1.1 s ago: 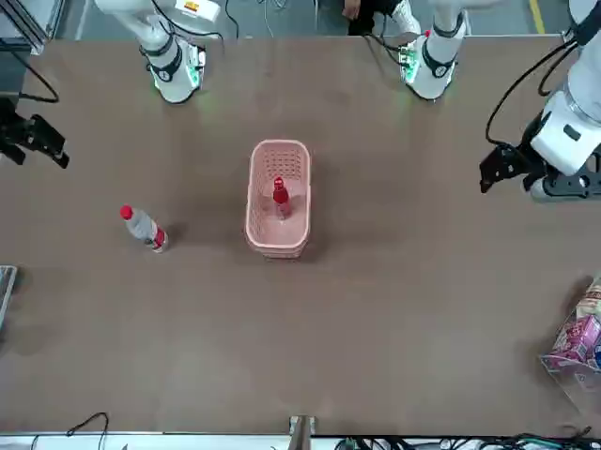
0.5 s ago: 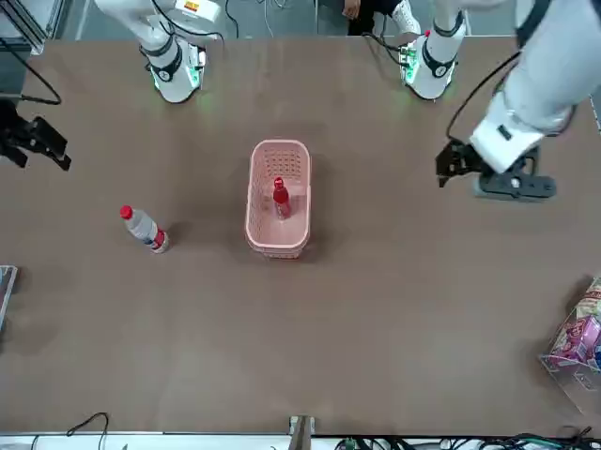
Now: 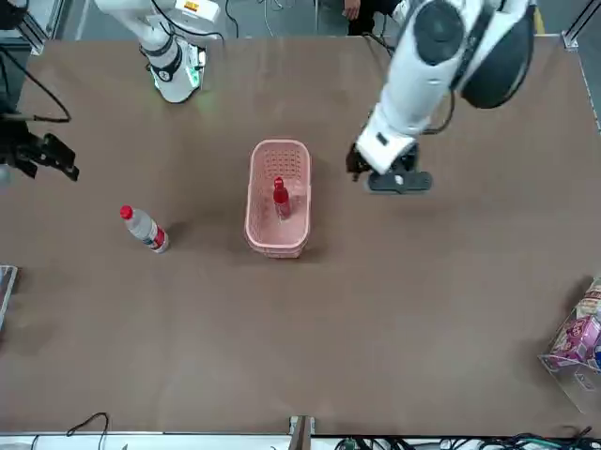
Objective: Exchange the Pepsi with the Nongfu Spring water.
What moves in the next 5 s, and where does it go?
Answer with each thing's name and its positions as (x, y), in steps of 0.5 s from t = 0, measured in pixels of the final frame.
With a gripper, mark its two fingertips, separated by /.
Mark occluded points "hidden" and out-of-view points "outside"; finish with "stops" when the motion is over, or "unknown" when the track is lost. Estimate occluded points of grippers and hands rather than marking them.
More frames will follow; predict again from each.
red Pepsi bottle: (281, 198) (281, 198) (281, 198) (281, 198) (281, 198) (281, 198) (282, 197) (283, 197) (292, 192) (319, 178) (380, 194)
clear water bottle with red cap: (145, 230) (145, 230) (145, 230) (145, 230) (145, 230) (145, 230) (145, 230) (145, 230) (142, 231) (168, 214) (246, 184)
left gripper: (75, 180)/(33, 177) (103, 213)/(66, 211) (123, 223)/(90, 222) (138, 218)/(107, 217) (144, 217)/(114, 216) (142, 217)/(116, 215) (140, 218)/(117, 215) (138, 218)/(119, 215) (134, 218)/(114, 215) (162, 199)/(141, 196) (246, 165)/(228, 165)
right gripper: (354, 180)/(383, 178) (304, 181)/(331, 180) (279, 184)/(305, 183) (271, 186)/(297, 186) (267, 184)/(292, 184) (268, 183)/(291, 183) (271, 184)/(291, 184) (274, 185)/(290, 185) (283, 176)/(301, 176) (311, 159)/(330, 159) (375, 180)/(393, 182)

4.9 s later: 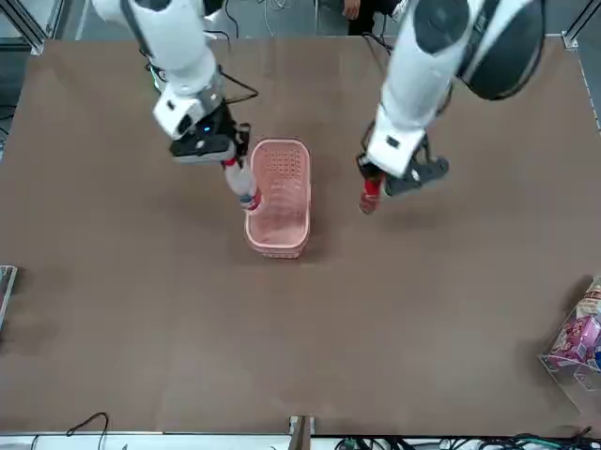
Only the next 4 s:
red Pepsi bottle: (372, 191) (413, 205) (447, 219) (449, 229) stops
clear water bottle with red cap: (242, 184) (262, 186) (277, 189) (276, 195) (277, 194) (276, 194) (274, 195) (274, 192) (274, 188)
left gripper: (241, 164)/(223, 164) (265, 169)/(248, 169) (285, 175)/(268, 175) (285, 181)/(268, 180) (289, 184)/(266, 182) (223, 200)/(192, 201) (138, 220)/(102, 223) (91, 215)/(51, 218) (72, 199)/(31, 200)
right gripper: (366, 176)/(384, 178) (412, 193)/(428, 196) (449, 209)/(463, 213) (451, 221)/(466, 223) (449, 224)/(469, 225) (475, 195)/(507, 195) (509, 159)/(553, 157) (519, 136)/(567, 135) (514, 125)/(562, 126)

